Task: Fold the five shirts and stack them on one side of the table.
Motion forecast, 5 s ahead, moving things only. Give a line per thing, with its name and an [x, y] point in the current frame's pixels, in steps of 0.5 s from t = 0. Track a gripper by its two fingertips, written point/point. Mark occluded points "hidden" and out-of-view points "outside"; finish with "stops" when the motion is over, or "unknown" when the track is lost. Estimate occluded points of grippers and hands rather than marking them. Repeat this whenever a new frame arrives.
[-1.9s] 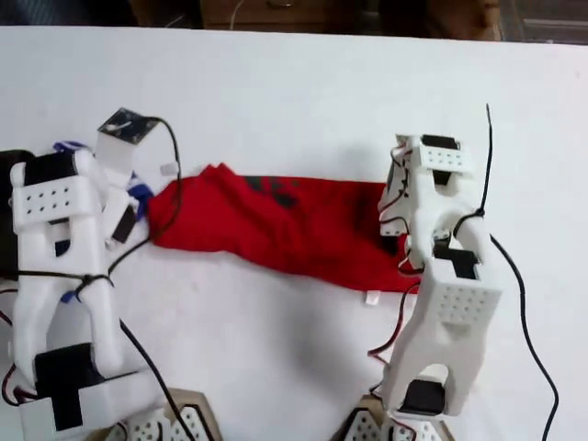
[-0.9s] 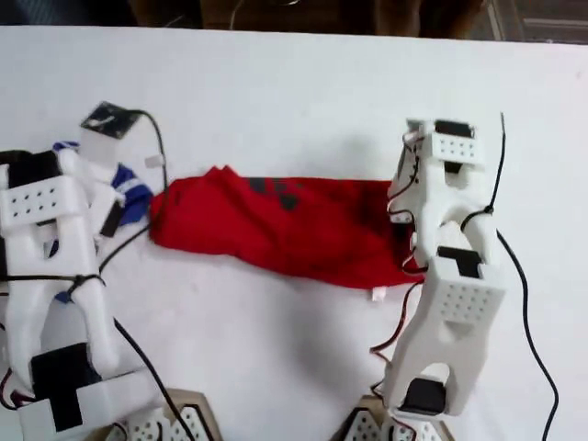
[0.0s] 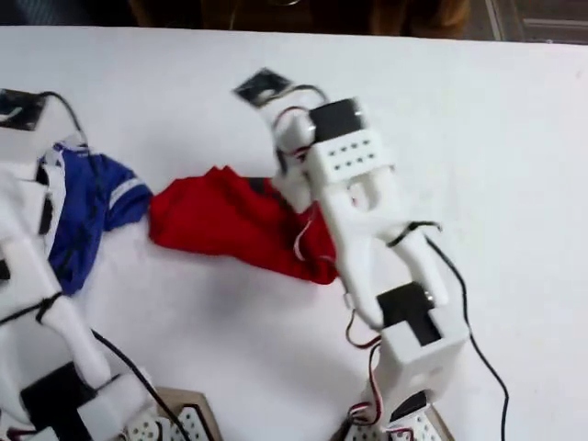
red shirt: [254, 221] [236, 212] [217, 202] [214, 208] [216, 211] [215, 213] [214, 214] [211, 217] stops
right gripper: [296, 187]/[305, 182] [235, 187]/[242, 180] [175, 186]/[179, 177] [168, 199]/[172, 190] [165, 204]/[171, 186] [191, 192]/[202, 176] [207, 186]/[222, 173] [183, 209]/[196, 192] [167, 221]/[178, 201] [191, 184]/[208, 169] [207, 192]/[223, 178]

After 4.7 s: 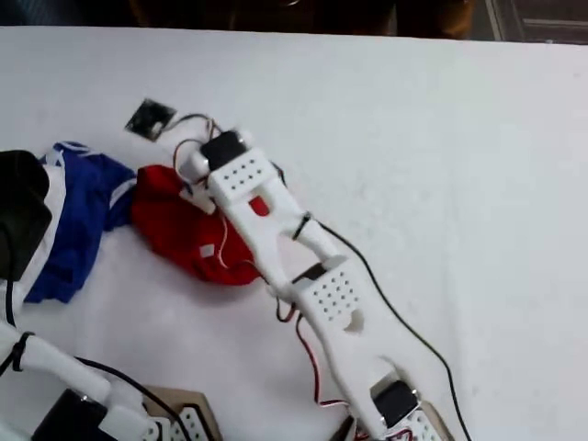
left gripper: outside outside outside [99, 204]/[124, 220] [125, 199]/[145, 220] [148, 196]/[161, 218] [158, 198]/[165, 211] [153, 175]/[164, 194] [154, 175]/[171, 213] [156, 184]/[164, 201] [134, 186]/[141, 199]
right gripper: [196, 197]/[212, 183] [215, 188]/[230, 175] [229, 170]/[244, 157] [315, 131]/[333, 123] [389, 132]/[409, 128] [430, 140]/[450, 138] stops

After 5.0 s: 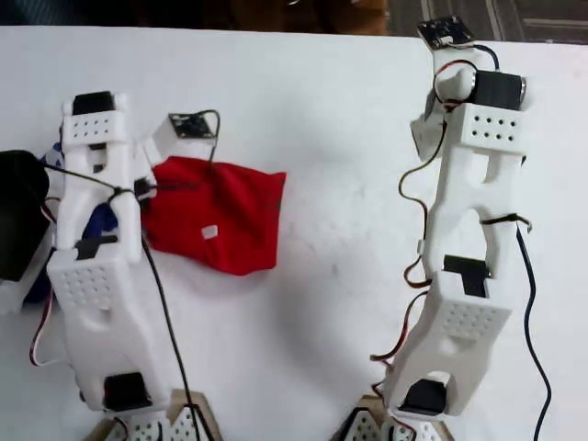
red shirt: [212, 214] [210, 219] [210, 219] [209, 219] [207, 220] [203, 222] [198, 224] stops
left gripper: [134, 186]/[141, 199] [118, 182]/[131, 207] [143, 181]/[158, 217] [159, 183]/[172, 219] [155, 189]/[165, 213] [137, 193]/[150, 221] [120, 198]/[134, 230] [85, 201]/[102, 225] [46, 205]/[64, 217] [36, 216]/[54, 224] [42, 236]/[64, 247]
right gripper: [430, 140]/[450, 138] [430, 140]/[450, 138] [430, 140]/[450, 138] [430, 140]/[450, 138] [431, 140]/[452, 138] [439, 141]/[459, 140] [447, 143]/[467, 142] [379, 154]/[398, 149] [291, 168]/[309, 157] [278, 180]/[292, 171] [279, 176]/[290, 168]

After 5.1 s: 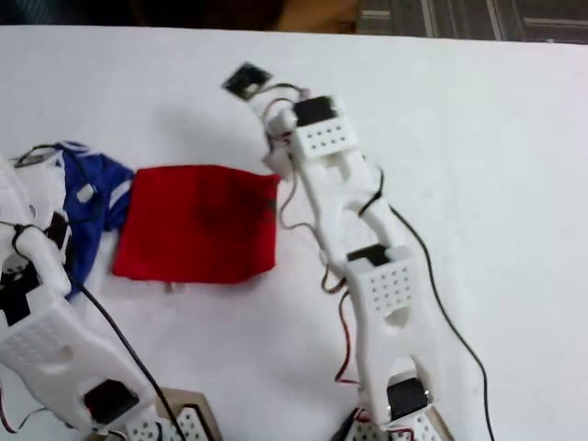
red shirt: [198, 224] [201, 222] [205, 220] [206, 220] [206, 220] [206, 220] [210, 217] [288, 200] [386, 181] [503, 206] [524, 198]
left gripper: [44, 241]/[66, 252] [44, 241]/[66, 252] [44, 241]/[66, 252] [44, 241]/[66, 252] [44, 241]/[66, 252] [44, 241]/[66, 252] [44, 241]/[66, 252] [44, 241]/[66, 252] [44, 241]/[66, 252] [53, 239]/[77, 257] [53, 239]/[77, 257]
right gripper: [278, 175]/[289, 166] [279, 172]/[292, 163] [280, 170]/[294, 160] [266, 185]/[287, 171] [253, 194]/[282, 181] [250, 204]/[276, 193] [260, 196]/[274, 190] [341, 182]/[353, 179] [441, 165]/[452, 165] [571, 200]/[581, 207] [573, 187]/[583, 194]

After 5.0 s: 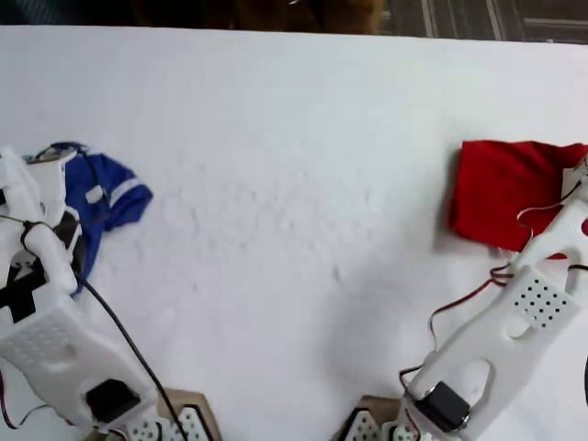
dark gray shirt: [17, 221] [17, 221] [17, 221] [17, 221] [17, 221] [17, 221] [17, 221] [17, 218] [25, 191] [76, 154] [155, 189]
left gripper: [53, 239]/[77, 257] [39, 233]/[65, 252] [26, 228]/[53, 246] outside outside outside outside outside outside [67, 131]/[80, 136] [135, 141]/[152, 147]
right gripper: [573, 187]/[583, 194] [573, 183]/[585, 192] [572, 179]/[586, 191] [519, 205]/[539, 211] [474, 243]/[497, 243] [454, 280]/[478, 279] [454, 289]/[478, 288] [455, 290]/[479, 289] [457, 287]/[481, 286] [456, 287]/[480, 286] [453, 291]/[477, 290]

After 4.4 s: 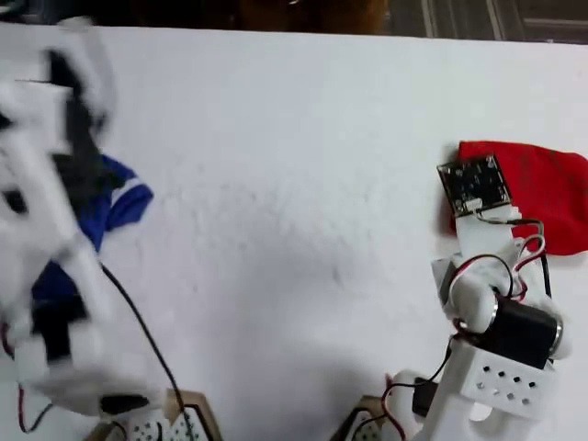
dark gray shirt: [61, 147] [139, 182] [203, 211] [205, 220] [206, 225] stops
blue shirt with white stripes: [75, 219] [75, 219] [75, 219] [75, 219] [75, 219] [68, 221] [54, 226] [43, 231] stops
teal shirt: hidden hidden hidden hidden hidden [27, 221] [18, 226] [11, 230] stops
left gripper: [53, 129]/[66, 133] [122, 139]/[138, 145] [162, 155]/[185, 164] [92, 193]/[135, 209] [41, 224]/[92, 242] [28, 237]/[73, 250] outside outside outside outside outside
right gripper: [457, 287]/[481, 286] [454, 290]/[477, 289] [439, 284]/[462, 281] [378, 237]/[400, 227] [331, 203]/[352, 189] [303, 204]/[321, 188] [267, 228]/[282, 210] [224, 260]/[237, 240] [173, 307]/[182, 286] [159, 313]/[164, 293] [201, 263]/[210, 246]

